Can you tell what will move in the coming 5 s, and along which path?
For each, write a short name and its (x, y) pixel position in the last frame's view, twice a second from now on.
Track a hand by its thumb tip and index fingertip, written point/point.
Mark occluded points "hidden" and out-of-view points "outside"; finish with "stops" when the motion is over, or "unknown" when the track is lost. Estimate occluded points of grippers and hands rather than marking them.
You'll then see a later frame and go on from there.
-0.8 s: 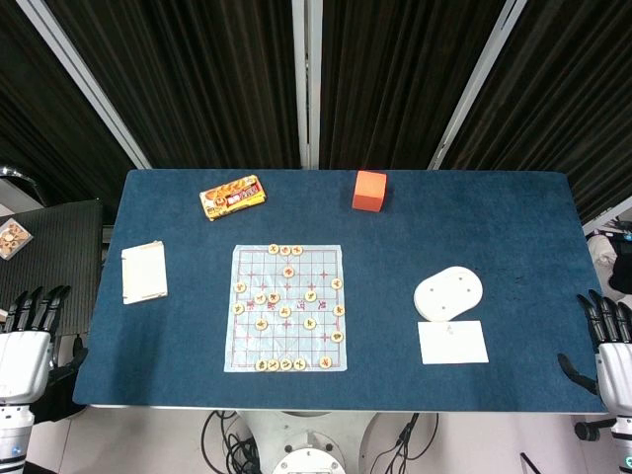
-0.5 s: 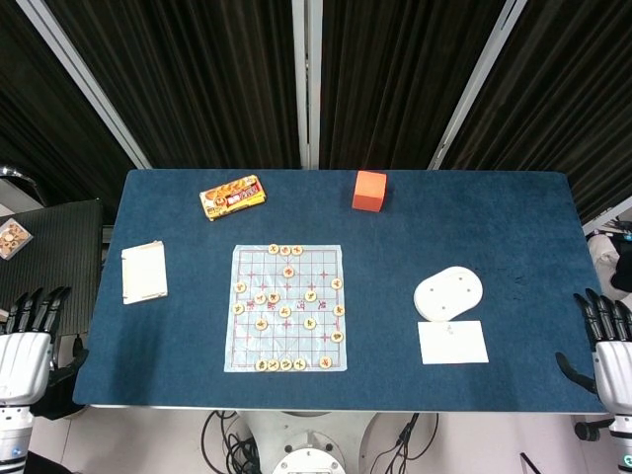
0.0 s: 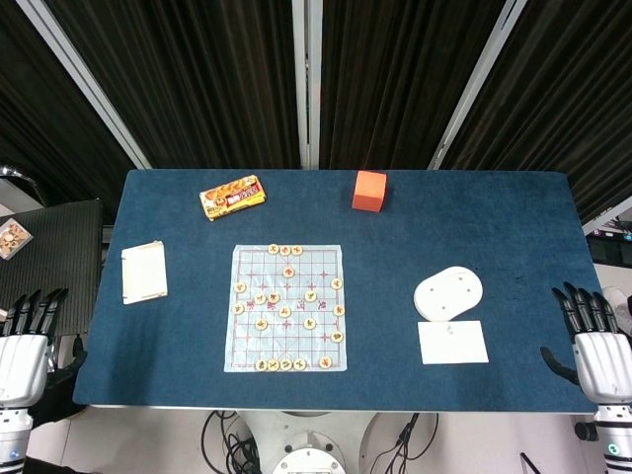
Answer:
left robot hand: (85, 352)/(67, 289) (83, 355)/(64, 293) (117, 336)/(110, 273) (217, 310)/(236, 261) (276, 307)/(301, 268) (300, 309)/(324, 279) (298, 310)/(317, 289) (300, 308)/(315, 290) (304, 306)/(316, 290) stops
right robot hand: (542, 348)/(553, 288) (537, 344)/(546, 284) (547, 347)/(559, 287) (562, 346)/(580, 287) (572, 348)/(596, 289) (582, 355)/(610, 319) (588, 359)/(613, 326) stops

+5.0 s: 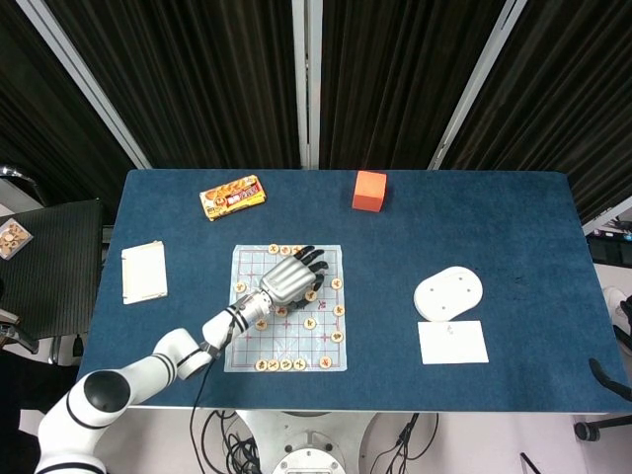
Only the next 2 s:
round wooden Chinese chess piece: (311, 294) (299, 277) stops
left robot hand: (307, 302)/(315, 289) (295, 285)/(303, 271) (293, 281)/(301, 268) (295, 281)/(306, 263) (295, 279)/(312, 256)

